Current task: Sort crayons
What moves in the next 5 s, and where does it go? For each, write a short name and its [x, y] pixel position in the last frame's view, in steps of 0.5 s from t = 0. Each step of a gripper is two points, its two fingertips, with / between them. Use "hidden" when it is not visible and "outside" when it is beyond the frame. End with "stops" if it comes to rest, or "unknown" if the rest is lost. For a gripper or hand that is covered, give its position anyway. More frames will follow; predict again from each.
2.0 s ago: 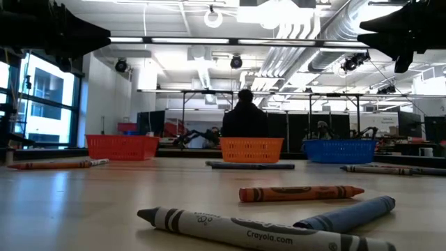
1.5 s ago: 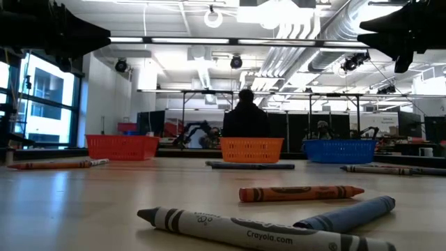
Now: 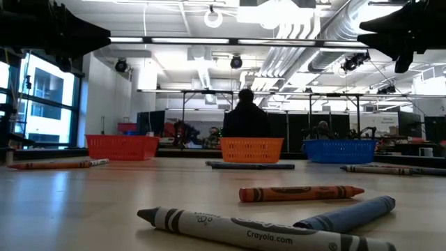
robot's left gripper: [112, 39]/[111, 33] [112, 39]/[111, 33] [112, 39]/[111, 33] [112, 39]/[111, 33] [112, 39]/[111, 33] [111, 32]/[110, 25] [113, 11]/[111, 2] outside [173, 27]/[175, 21] [189, 42]/[190, 36] [189, 44]/[191, 38]
robot's right gripper: [359, 27]/[357, 37] [362, 21]/[358, 33] [360, 24]/[357, 36] [360, 23]/[357, 36] [360, 24]/[357, 36] [360, 26]/[357, 38] [361, 5]/[357, 18] outside/[353, 5] [376, 57]/[379, 64] [427, 111]/[435, 113] outside

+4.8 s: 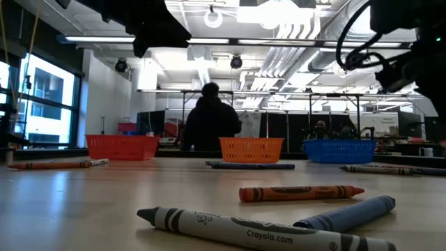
blue crayon: [427, 171] [427, 171] [427, 171] [427, 171] [427, 171] [428, 171] [407, 158] [361, 137] [299, 119] [258, 116] [251, 130]
robot's right gripper: outside outside outside outside outside outside [443, 164]/[443, 164] [316, 118]/[316, 119] [270, 100]/[270, 100] [251, 112]/[251, 112] [252, 132]/[253, 132]

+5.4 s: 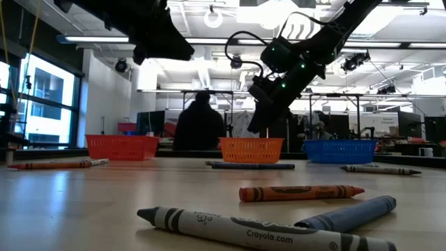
blue crayon: [268, 167] [268, 167] [268, 167] [268, 167] [268, 167] [268, 162] [264, 136] [261, 110] [252, 107] [248, 123] hidden
robot's right gripper: [249, 131]/[253, 132] [261, 114]/[265, 117] [296, 121]/[296, 123] [280, 147]/[277, 147] [278, 164]/[276, 164] [280, 175]/[279, 174] [284, 176]/[284, 176] [263, 114]/[263, 114] [256, 110]/[256, 110] [255, 127]/[255, 127] [252, 126]/[256, 127]

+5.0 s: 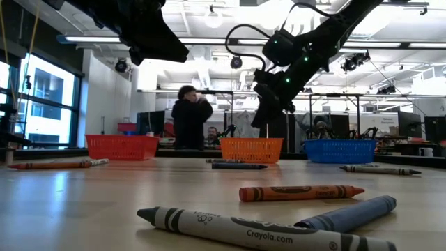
blue crayon: [239, 166] [239, 166] [239, 166] [239, 166] [239, 166] [240, 165] [242, 144] [247, 120] hidden hidden hidden
robot's left gripper: [186, 58]/[187, 53] [186, 58]/[187, 53] [185, 56]/[186, 50] [183, 52]/[183, 46] [183, 52]/[183, 46] [183, 52]/[183, 46] [180, 56]/[180, 51] [180, 57]/[181, 52] [180, 59]/[181, 53] [177, 63]/[178, 59] [176, 66]/[177, 62]
robot's right gripper: [252, 126]/[256, 127] [250, 126]/[251, 128] [243, 143]/[244, 144] [243, 159]/[245, 159] [249, 167]/[250, 167] [251, 175]/[252, 175] [252, 142]/[252, 142] [257, 122]/[257, 122] [257, 133]/[259, 133] [260, 121]/[263, 123] [294, 95]/[293, 101]

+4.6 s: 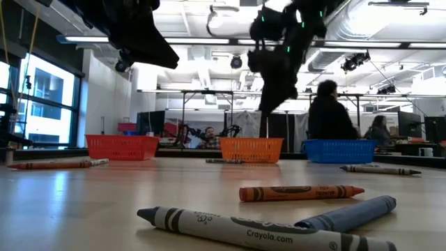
orange crayon: [300, 193] [300, 193] [300, 193] [300, 193] [300, 193] [300, 193] [289, 193] [270, 188] [277, 185] [302, 158] [318, 116]
robot's left gripper: [177, 64]/[178, 60] [176, 66]/[177, 62] [167, 56]/[166, 49] [156, 39]/[153, 30] [156, 39]/[153, 31] [156, 39]/[152, 31] [156, 39]/[152, 30] [156, 39]/[152, 30] [156, 39]/[153, 31] [156, 39]/[153, 30] [153, 37]/[150, 28]
robot's right gripper: [262, 111]/[264, 114] [295, 97]/[293, 103] [325, 151]/[320, 160] [320, 170]/[306, 175] [329, 195]/[313, 197] [321, 201]/[303, 203] [312, 212]/[295, 209] [306, 218]/[299, 217] [301, 209]/[301, 209] [321, 155]/[320, 155] [321, 109]/[321, 109]

